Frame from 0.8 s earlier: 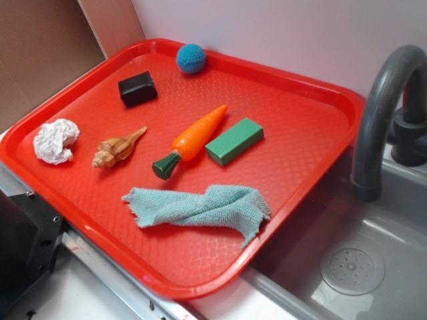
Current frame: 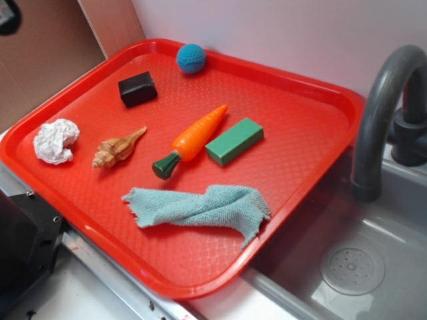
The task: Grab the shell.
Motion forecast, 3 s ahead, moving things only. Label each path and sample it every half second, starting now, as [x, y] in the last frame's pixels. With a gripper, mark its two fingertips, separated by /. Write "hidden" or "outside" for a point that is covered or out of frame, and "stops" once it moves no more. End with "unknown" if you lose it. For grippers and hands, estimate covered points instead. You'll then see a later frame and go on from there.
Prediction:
tan spiral seashell: [117, 149] [117, 149] [117, 149] [117, 149] [117, 149] [115, 140] [114, 130]
robot's right gripper: outside/[16, 28] [30, 61]/[58, 70] [74, 90]/[105, 105] [94, 118]/[122, 137] [100, 152]/[124, 177] [109, 165]/[127, 186] [105, 163]/[122, 180]

